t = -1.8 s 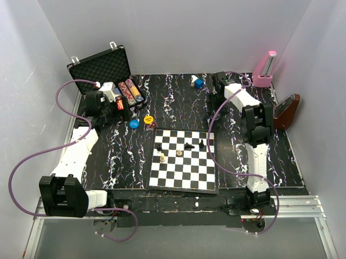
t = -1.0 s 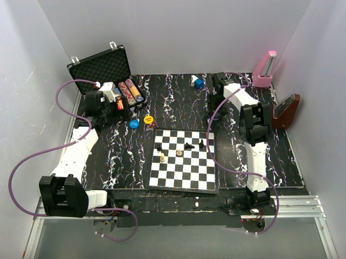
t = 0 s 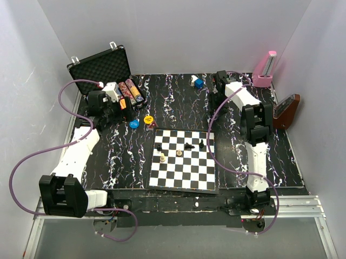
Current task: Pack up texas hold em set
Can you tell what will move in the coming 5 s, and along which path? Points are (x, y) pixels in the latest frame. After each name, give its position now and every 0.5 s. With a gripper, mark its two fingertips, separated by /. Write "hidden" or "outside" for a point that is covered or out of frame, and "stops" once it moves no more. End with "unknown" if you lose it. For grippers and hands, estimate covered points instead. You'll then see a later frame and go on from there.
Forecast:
clear round dealer button: (215, 115) (211, 115) (208, 115) (208, 115) (208, 115) (208, 115) (208, 115) (201, 118) (187, 119) (174, 121) (170, 123)
left gripper: (124, 122)/(134, 119) (132, 122)/(141, 118) (137, 122)/(146, 117) (137, 122)/(146, 117) (137, 122)/(147, 117) (138, 122)/(147, 117) (138, 122)/(147, 117) (141, 121)/(150, 117) (145, 121)/(152, 115) (148, 121)/(155, 113) (156, 123)/(161, 116)
right gripper: (210, 115)/(220, 114) (206, 112)/(217, 112) (203, 112)/(215, 112) (203, 115)/(215, 114) (203, 116)/(214, 115) (203, 116)/(213, 115) (204, 116)/(213, 115) (197, 117)/(205, 116) (184, 119)/(191, 117) (171, 121)/(178, 118) (167, 124)/(173, 121)

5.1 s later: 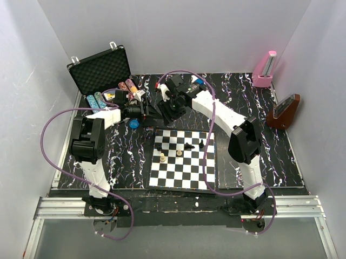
clear round dealer button: (169, 124) (169, 125) (169, 126) (166, 123) (146, 108) (116, 98) (110, 95) (109, 91) (112, 92) stops
left gripper: (157, 124)/(162, 117) (161, 124)/(166, 118) (165, 125)/(169, 120) (163, 123)/(165, 120) (143, 109)/(145, 106) (113, 99)/(114, 97) (107, 97)/(109, 95) (106, 92)/(108, 90) (109, 92)/(111, 90) (110, 94)/(114, 89) (109, 96)/(116, 87)
right gripper: (166, 124)/(172, 121) (166, 125)/(173, 122) (166, 126)/(173, 122) (166, 126)/(175, 123) (171, 129)/(180, 128) (181, 135)/(188, 137) (184, 137)/(191, 140) stops

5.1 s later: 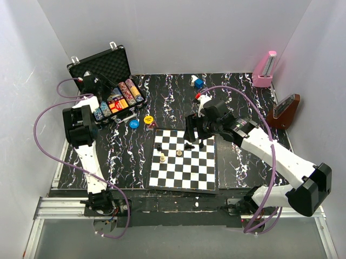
left gripper: (109, 96)/(116, 87) (110, 97)/(118, 87) (112, 99)/(122, 92) (123, 115)/(134, 112) (132, 126)/(143, 127) (131, 126)/(142, 126) (130, 125)/(140, 125) stops
right gripper: (185, 139)/(192, 142) (186, 139)/(192, 143) (189, 142)/(195, 146) (194, 143)/(200, 149) (197, 145)/(203, 151) (195, 144)/(202, 150) (194, 144)/(201, 150) (194, 144)/(201, 149) (194, 143)/(201, 149) stops

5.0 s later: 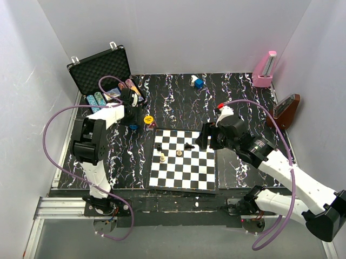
blue small blind button: (134, 125) (132, 121) (121, 107) (114, 101) (110, 99) (108, 98) (109, 97) hidden hidden hidden (109, 97)
left gripper: (129, 125)/(138, 126) (128, 121)/(137, 121) (116, 107)/(125, 107) (110, 101)/(118, 101) (106, 99)/(114, 98) (104, 98)/(113, 97) (104, 98)/(116, 97) (111, 99)/(123, 98) (118, 100)/(130, 100) (126, 103)/(138, 103) (141, 119)/(154, 119)

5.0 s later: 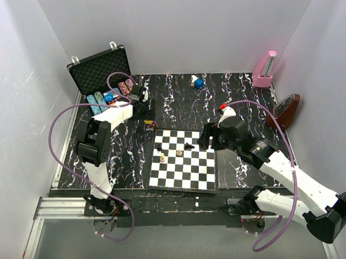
yellow big blind button: (149, 119) (149, 119) (149, 119) (149, 119) (148, 119) (146, 120) (142, 120) (136, 116) (130, 111) (123, 103) (120, 99)
left gripper: (142, 120)/(155, 120) (143, 120)/(154, 120) (144, 120)/(155, 118) (144, 120)/(154, 119) (143, 120)/(152, 119) (142, 120)/(151, 120) (137, 120)/(147, 120) (132, 116)/(141, 116) (126, 111)/(135, 111) (119, 103)/(128, 102) (115, 99)/(125, 99)

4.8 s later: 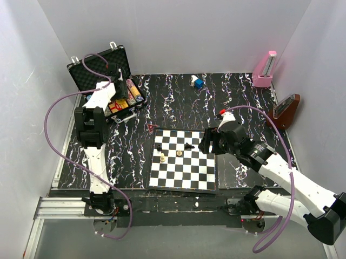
left gripper: (116, 100)/(125, 99) (116, 101)/(125, 100) (117, 103)/(127, 103) (116, 104)/(128, 103) (116, 102)/(130, 101) (114, 101)/(128, 99) (132, 123)/(145, 122) (143, 134)/(154, 131) (143, 133)/(154, 130) (144, 131)/(154, 129) (144, 130)/(153, 129)

